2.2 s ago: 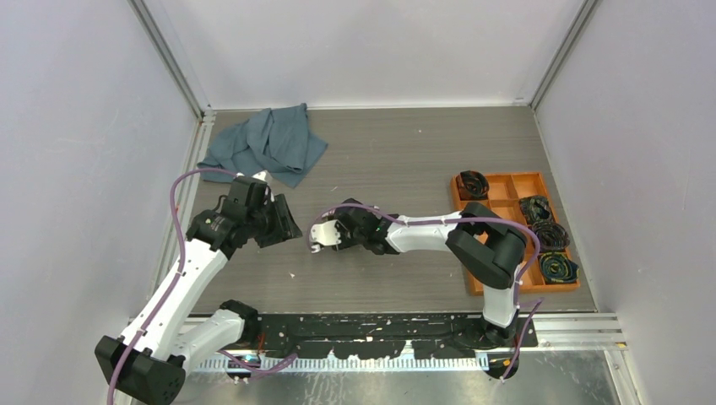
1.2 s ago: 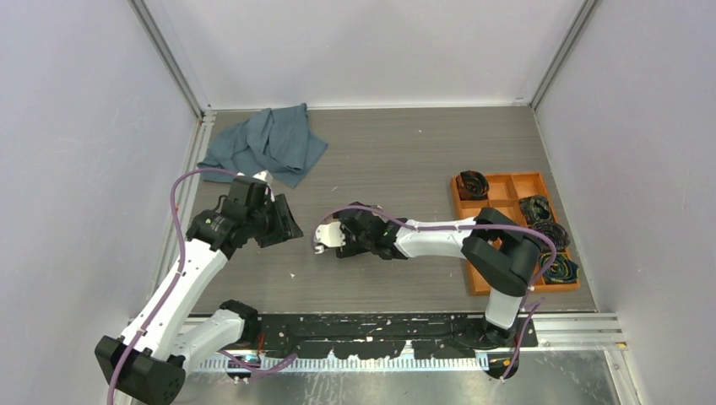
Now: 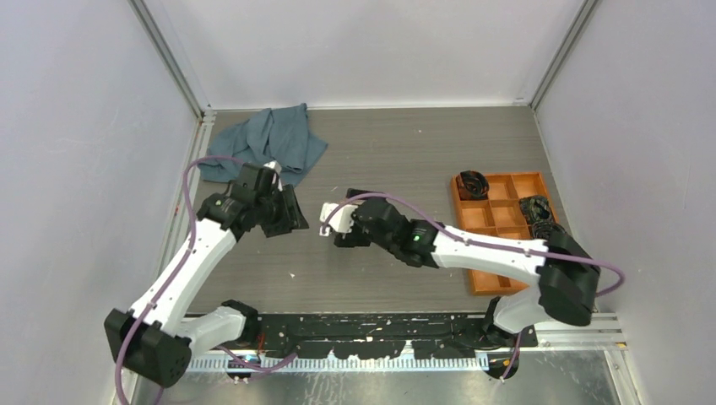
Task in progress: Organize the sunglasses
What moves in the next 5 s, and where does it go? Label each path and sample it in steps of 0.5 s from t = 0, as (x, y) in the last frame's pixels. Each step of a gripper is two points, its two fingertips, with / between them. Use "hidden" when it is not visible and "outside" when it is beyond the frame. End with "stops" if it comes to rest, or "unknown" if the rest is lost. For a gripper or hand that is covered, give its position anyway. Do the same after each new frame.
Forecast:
flag-patterned glasses case: (355, 215) (355, 215) (355, 216) (357, 223) (357, 226) (357, 226) (358, 226) (359, 226) (359, 226) stops
robot's left gripper: (292, 229)/(307, 224) (321, 185)/(338, 181) (338, 187)/(352, 184) (337, 217)/(351, 212) (334, 221)/(348, 216) (336, 218)/(345, 214) (342, 216)/(346, 215) (344, 218)/(349, 216) (340, 214)/(346, 213) (343, 217)/(348, 216) (350, 219)/(354, 217)
robot's right gripper: (352, 224)/(360, 193) (357, 214)/(390, 208) (364, 238)/(390, 248) (359, 231)/(379, 247) (367, 217)/(384, 235) (369, 217)/(382, 233) (371, 222)/(378, 232) (371, 227)/(377, 234) (373, 228)/(377, 234) stops

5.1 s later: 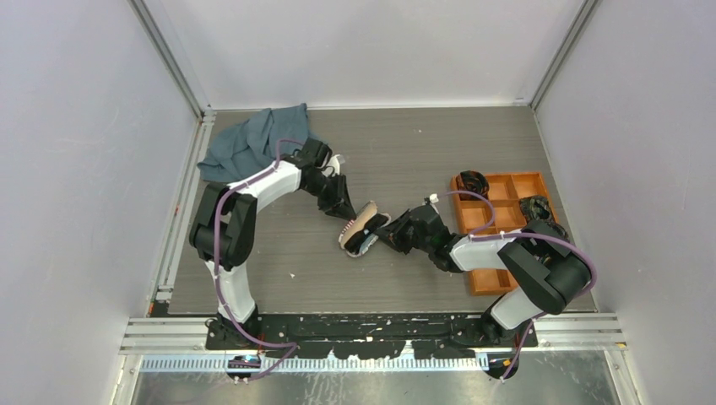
flag-patterned glasses case: (365, 229) (367, 233) (370, 236) (374, 239) (382, 237) (372, 239) (361, 240) (362, 238) (364, 237) (369, 237) (378, 249)
robot's left gripper: (353, 219)/(356, 218) (363, 222)/(367, 221) (373, 230)/(377, 229) (374, 231)/(377, 230) (370, 232)/(374, 231) (361, 229)/(367, 228) (333, 249)/(361, 246) (339, 258)/(363, 253) (343, 257)/(365, 252) (347, 255)/(369, 251) (338, 238)/(364, 241)
robot's right gripper: (375, 232)/(378, 236) (378, 237)/(381, 240) (379, 238)/(382, 241) (381, 236)/(386, 242) (388, 229)/(398, 237) (376, 236)/(388, 246) (364, 233)/(373, 243) (366, 234)/(375, 245) (368, 236)/(377, 247) (374, 242)/(385, 249) (442, 209)/(465, 223)

